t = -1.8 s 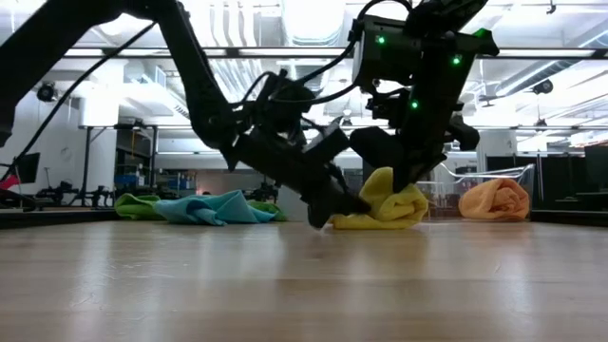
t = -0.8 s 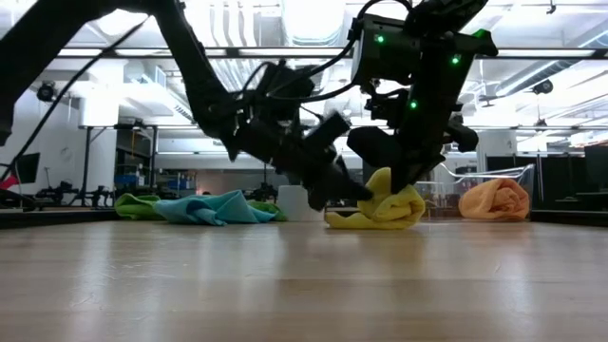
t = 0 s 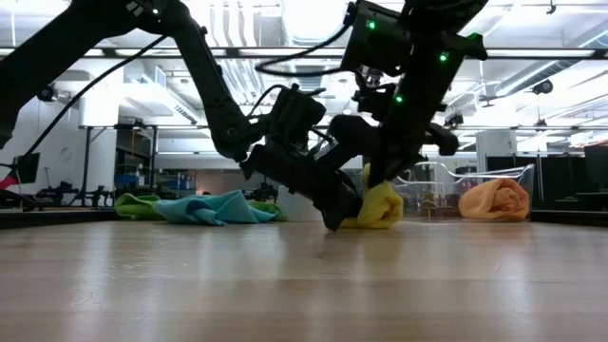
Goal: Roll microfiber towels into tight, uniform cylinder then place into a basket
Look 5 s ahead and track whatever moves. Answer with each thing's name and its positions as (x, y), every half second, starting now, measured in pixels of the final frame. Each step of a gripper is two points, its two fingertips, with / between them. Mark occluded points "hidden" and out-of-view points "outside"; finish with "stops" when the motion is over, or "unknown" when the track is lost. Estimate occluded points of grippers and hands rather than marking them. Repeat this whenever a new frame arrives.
yellow microfiber towel: (373, 203) (370, 203) (371, 202) (375, 202) (379, 202) (385, 204) (390, 206) (396, 209) (388, 210) (377, 210) (366, 211)
robot's left gripper: (376, 217)/(376, 217) (375, 219)/(375, 219) (374, 219)/(374, 219) (373, 219)/(373, 219) (371, 221)/(371, 221) (371, 221)/(371, 221) (371, 223)/(371, 223) (371, 226)/(371, 226) (364, 239)/(364, 239) (327, 238)/(327, 238) (336, 220)/(336, 220)
robot's right gripper: (373, 186)/(374, 186) (368, 184)/(369, 184) (370, 183)/(379, 182) (371, 182)/(380, 181) (367, 172)/(384, 170) (425, 173)/(437, 166) (443, 172)/(455, 174) (411, 182)/(423, 182) (434, 162)/(446, 160) (448, 164)/(457, 161) (437, 192)/(440, 186)

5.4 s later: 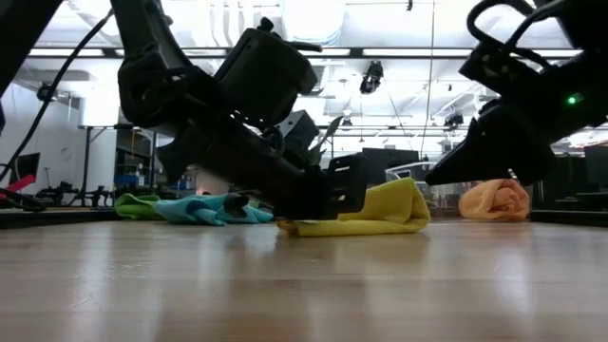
yellow microfiber towel: (363, 211) (363, 211) (362, 212) (359, 214) (359, 214) (356, 213) (357, 216) (354, 218) stops
robot's left gripper: (336, 214)/(336, 214) (336, 212)/(336, 212) (337, 212)/(337, 212) (338, 209)/(338, 209) (338, 219)/(338, 219) (345, 227)/(345, 227) (349, 228)/(349, 228) (350, 216)/(350, 216) (322, 152)/(322, 152) (372, 176)/(372, 176) (373, 206)/(373, 206)
robot's right gripper: (426, 181)/(430, 175) (408, 195)/(424, 186) (392, 205)/(413, 195) (391, 216)/(407, 207) (399, 210)/(399, 210) (399, 202)/(399, 202) (405, 207)/(405, 206) (402, 222)/(403, 221) (400, 229)/(409, 222) stops

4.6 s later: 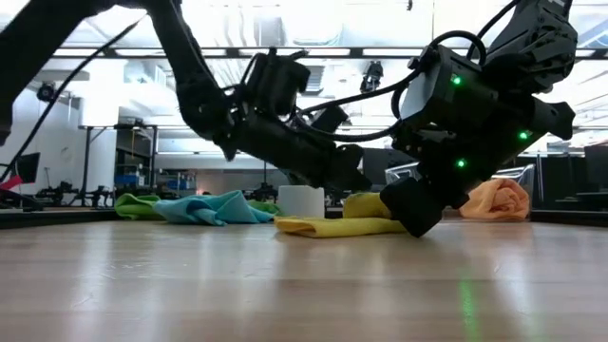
robot's left gripper: (372, 185)/(372, 185) (370, 213)/(370, 213) (366, 222)/(366, 222) (367, 218)/(367, 218) (367, 218)/(367, 218) (368, 193)/(368, 193) (373, 211)/(373, 211) (349, 215)/(349, 215) (357, 185)/(357, 185) (368, 210)/(368, 210) (348, 190)/(348, 190)
robot's right gripper: (397, 228)/(409, 218) (396, 226)/(408, 217) (434, 192)/(438, 184) (398, 181)/(398, 181) (381, 194)/(381, 194) (384, 221)/(384, 221) (385, 222)/(385, 222) (389, 230)/(389, 230) stops

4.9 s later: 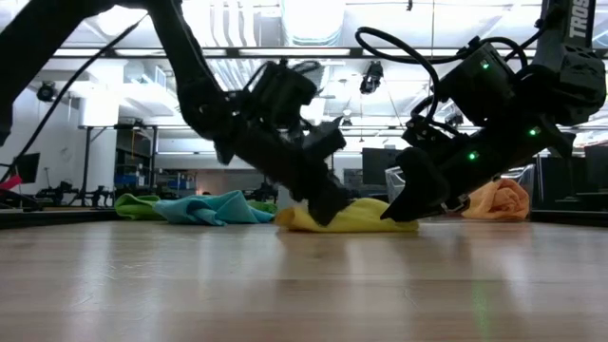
yellow microfiber towel: (349, 217) (348, 218) (347, 219) (347, 219) (347, 219) (347, 219) (347, 219) (347, 219) (347, 219) (354, 218) (390, 210)
robot's left gripper: (349, 207)/(349, 207) (364, 195)/(364, 195) (366, 222)/(366, 222) (360, 230)/(360, 230) (360, 230)/(360, 230) (361, 228)/(361, 228) (361, 228)/(361, 228) (361, 229)/(361, 229) (360, 229)/(360, 229) (355, 211)/(355, 211) (326, 179)/(326, 179)
robot's right gripper: (389, 231)/(389, 231) (389, 231)/(389, 231) (386, 226)/(386, 226) (430, 202)/(439, 209) (398, 188)/(422, 218) (386, 196)/(415, 217) (393, 185)/(419, 195) (373, 208)/(397, 219) (376, 214)/(396, 223) (386, 218)/(387, 219) (422, 201)/(422, 201)

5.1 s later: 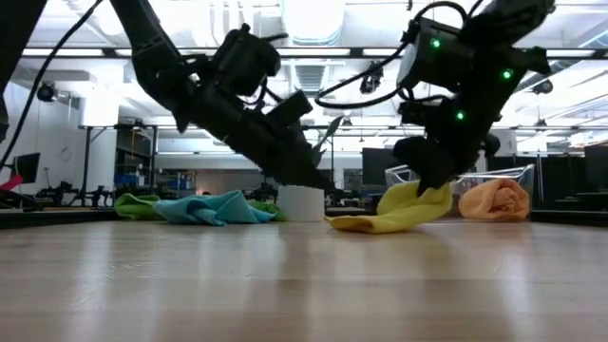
yellow microfiber towel: (397, 209) (394, 213) (385, 214) (375, 213) stops
robot's left gripper: (329, 185)/(329, 185) (346, 205)/(346, 205) (345, 207)/(345, 207) (328, 186)/(328, 186) (349, 162)/(349, 162) (370, 192)/(370, 192) (366, 206)/(366, 206) (382, 188)/(382, 188) (385, 168)/(385, 168) (379, 216)/(379, 216) (380, 196)/(380, 196)
robot's right gripper: (422, 195)/(423, 195) (420, 201)/(421, 201) (409, 201)/(410, 200) (400, 203)/(400, 202) (396, 213)/(395, 212) (395, 216)/(395, 215) (395, 217)/(395, 216) (394, 217)/(394, 217) (396, 222)/(396, 221) (394, 221)/(394, 221) (391, 220)/(391, 219)

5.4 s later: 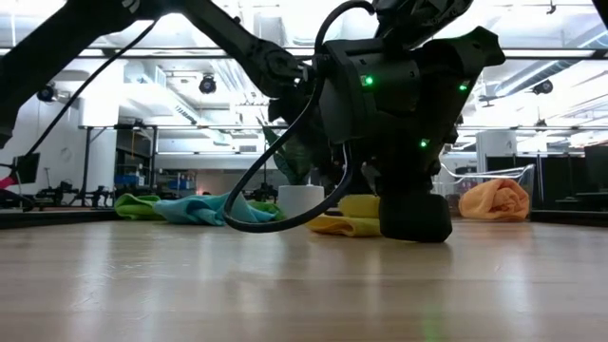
robot's left gripper: (377, 205)/(377, 205) (368, 220)/(368, 220) (369, 225)/(369, 225) (371, 221)/(371, 221) (374, 221)/(374, 221) (377, 219)/(377, 219) (367, 202)/(367, 202) (372, 201)/(372, 201) (358, 221)/(358, 221) stops
robot's right gripper: (391, 220)/(391, 219) (390, 218)/(389, 216) (381, 178)/(384, 160) (419, 157)/(424, 155) (416, 172)/(416, 172) (394, 198)/(394, 198) (394, 216)/(394, 216) (394, 217)/(394, 217) (392, 206)/(392, 206) (431, 197)/(436, 200) (404, 193)/(427, 222)

